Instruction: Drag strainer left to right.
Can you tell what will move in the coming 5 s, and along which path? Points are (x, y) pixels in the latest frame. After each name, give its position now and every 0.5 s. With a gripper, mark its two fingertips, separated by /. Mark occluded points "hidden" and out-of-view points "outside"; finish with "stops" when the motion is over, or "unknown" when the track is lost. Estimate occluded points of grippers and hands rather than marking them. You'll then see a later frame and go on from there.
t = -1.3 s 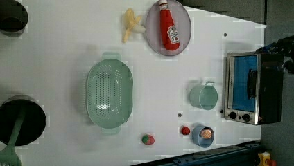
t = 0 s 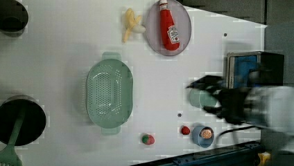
green oval strainer: (110, 94) (110, 94) (110, 94) (115, 94) (118, 92) (121, 90) (133, 89) (152, 85) (171, 82) (180, 84) (182, 84)
black robot gripper: (186, 88)/(202, 108) (138, 90)/(149, 115) (120, 90)/(127, 114) (122, 84)/(125, 105) (121, 82)/(124, 104) (122, 83)/(125, 104) (136, 81)/(138, 102) (154, 79)/(156, 99) (173, 76)/(174, 95) (180, 78)/(183, 96) (184, 74)/(187, 92)

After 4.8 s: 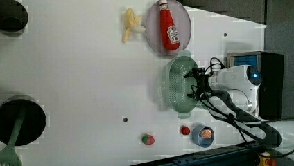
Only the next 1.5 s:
black robot gripper: (183, 77)/(187, 95) (188, 69)/(194, 87) (218, 58)/(229, 76) (258, 44)/(269, 62)

